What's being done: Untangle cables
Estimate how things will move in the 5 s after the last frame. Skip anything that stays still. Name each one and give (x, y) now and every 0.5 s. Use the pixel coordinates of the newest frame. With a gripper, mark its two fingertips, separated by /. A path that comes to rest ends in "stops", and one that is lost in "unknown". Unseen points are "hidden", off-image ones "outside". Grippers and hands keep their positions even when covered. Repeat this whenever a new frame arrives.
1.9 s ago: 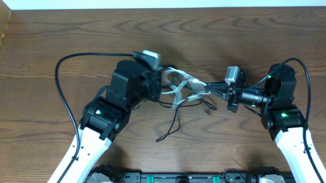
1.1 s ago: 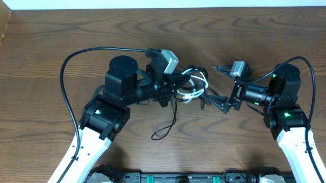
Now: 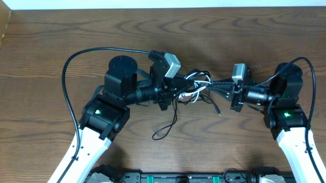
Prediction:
white cable: (194, 87) (195, 83) (176, 88) (188, 79) (199, 78) (199, 75) (199, 75) (198, 76) (197, 77) (196, 80) (195, 83)
black cable: (186, 97) (186, 95) (176, 100) (180, 92) (188, 89) (187, 87) (187, 87) (187, 87) (187, 88) (186, 91) (186, 93)
robot's left gripper: (193, 81)/(194, 82) (188, 78)/(188, 79) (168, 80)/(169, 80) (186, 71)/(187, 72) (196, 67)/(196, 69) (195, 65)/(196, 66) (195, 64)/(196, 65) (195, 65)/(196, 67) (193, 65)/(194, 66) (193, 69)/(194, 70) (193, 77)/(193, 78)
robot's right gripper: (208, 85)/(208, 85) (212, 75)/(212, 75) (227, 64)/(227, 64) (221, 69)/(225, 67) (210, 82)/(214, 76) (207, 90)/(208, 83) (205, 92)/(207, 85) (203, 91)/(204, 84) (211, 84)/(216, 74) (210, 86)/(215, 71) (209, 90)/(214, 73)

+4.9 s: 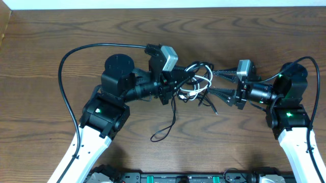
white cable: (196, 82) (194, 86) (194, 90) (194, 87) (193, 85) (189, 83) (189, 82) (189, 82) (186, 83) (183, 85) (185, 86)
black cable: (186, 92) (185, 96) (186, 97) (185, 96) (185, 95) (182, 93) (183, 93) (183, 93) (181, 93) stops
robot's left gripper: (193, 73)/(194, 74) (194, 78)/(194, 80) (196, 82)/(196, 83) (196, 81)/(196, 82) (192, 76)/(193, 77) (186, 73)/(187, 75) (187, 75)/(188, 76) (188, 73)/(189, 74) (186, 73)/(187, 74) (179, 76)/(179, 77) (185, 74)/(186, 75)
robot's right gripper: (209, 88)/(213, 74) (209, 87)/(214, 71) (208, 87)/(211, 75) (205, 84)/(205, 84) (205, 82)/(205, 82) (209, 81)/(213, 73) (207, 82)/(211, 73) (205, 80)/(205, 80) (205, 80)/(205, 80) (209, 75)/(209, 75) (207, 83)/(210, 76)

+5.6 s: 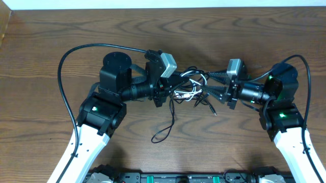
black cable: (183, 95) (183, 95) (182, 95) (182, 94) (183, 94) (183, 93) (183, 92) (184, 94) (186, 100) (186, 103) (186, 103)
robot's left gripper: (188, 77)/(189, 78) (188, 77)/(189, 78) (186, 78)/(187, 79) (186, 77)/(187, 78) (188, 78)/(188, 79) (190, 76)/(190, 78) (188, 74)/(189, 75) (182, 70)/(183, 71) (189, 79)/(190, 80) (196, 87)/(197, 88) (196, 92)/(196, 93)
robot's right gripper: (202, 85)/(205, 76) (204, 80)/(204, 80) (204, 77)/(204, 77) (203, 83)/(203, 81) (203, 83)/(207, 72) (202, 81)/(205, 74) (203, 78)/(203, 78) (201, 86)/(201, 86) (201, 85)/(201, 85) (202, 83)/(202, 82) (201, 83)/(202, 79)

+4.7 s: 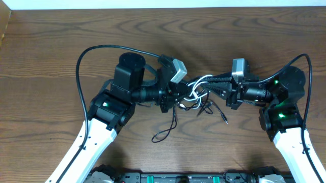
white cable: (195, 91) (195, 89) (194, 86) (191, 83) (190, 82) (181, 75) (180, 73) (187, 77) (192, 76) (193, 68) (181, 61)
black cable: (186, 103) (186, 103) (184, 98) (183, 92) (182, 92) (174, 88) (172, 87) (178, 88) (182, 87) (178, 84) (162, 79)
robot's left gripper: (196, 89)/(196, 90) (196, 91)/(196, 92) (193, 75)/(193, 76) (191, 73)/(192, 74) (191, 72)/(191, 73) (179, 55)/(180, 56) (180, 55)/(181, 55) (194, 61)/(195, 62) (196, 64)/(197, 65) (186, 58)/(187, 58) (149, 42)/(150, 43)
robot's right gripper: (201, 83)/(202, 81) (202, 82)/(202, 78) (203, 87)/(205, 81) (205, 83)/(209, 76) (203, 88)/(213, 70) (201, 90)/(213, 66) (197, 84)/(209, 59) (197, 71)/(212, 56) (198, 70)/(215, 61) (221, 71)/(242, 74) (228, 73)/(249, 78)

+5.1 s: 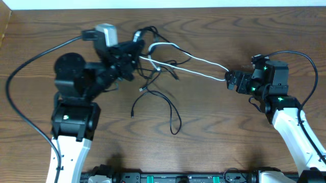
white cable: (177, 60) (118, 75) (117, 80) (133, 84) (150, 90) (163, 93) (165, 92) (170, 91) (173, 91) (173, 93) (172, 95)
black cable: (158, 77) (124, 76) (123, 77) (137, 84) (151, 92) (164, 98) (168, 97) (174, 95) (176, 94) (175, 94) (173, 94)
robot's left gripper: (140, 40)/(141, 40) (95, 36)/(96, 36) (105, 44)/(106, 44) (144, 60)/(145, 61) (167, 78)/(168, 79) (181, 86)/(181, 87) (188, 88)/(189, 96) (170, 73)/(183, 93) (171, 77)/(183, 98) (176, 79)/(185, 98) (180, 87)/(181, 88)
robot's right gripper: (228, 74)/(249, 78) (233, 74)/(255, 79) (223, 65)/(242, 66) (200, 77)/(211, 60) (196, 89)/(200, 64) (196, 95)/(196, 70) (194, 84)/(194, 84) (201, 79)/(201, 79) (205, 75)/(205, 75) (199, 77)/(199, 77) (200, 79)/(200, 74)

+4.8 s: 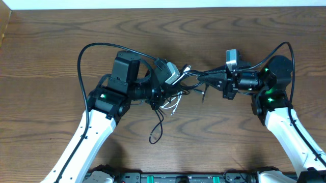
white cable: (173, 95) (170, 95) (167, 94) (170, 95) (170, 96) (164, 100) (162, 100) (163, 98) (167, 98) (170, 99) (172, 100)
black cable: (174, 94) (172, 94) (170, 91) (175, 92) (174, 97) (173, 97) (161, 96) (164, 95) (171, 93) (174, 94) (175, 96)
robot's left gripper: (181, 87)/(181, 88) (179, 84)/(179, 85) (177, 73)/(177, 74) (191, 78)/(192, 79) (191, 73)/(191, 73) (158, 72)/(159, 72) (126, 75)/(127, 75) (164, 71)/(164, 72) (178, 62)/(179, 63) (182, 66)/(183, 68) (184, 67)/(184, 68)
robot's right gripper: (199, 77)/(199, 77) (204, 86)/(207, 62) (201, 95)/(201, 68) (193, 100)/(192, 72) (192, 85)/(192, 85) (200, 84)/(200, 84) (217, 68)/(217, 68) (218, 67)/(219, 65) (215, 70)/(226, 61) (214, 73)/(222, 59) (207, 75)/(211, 55)

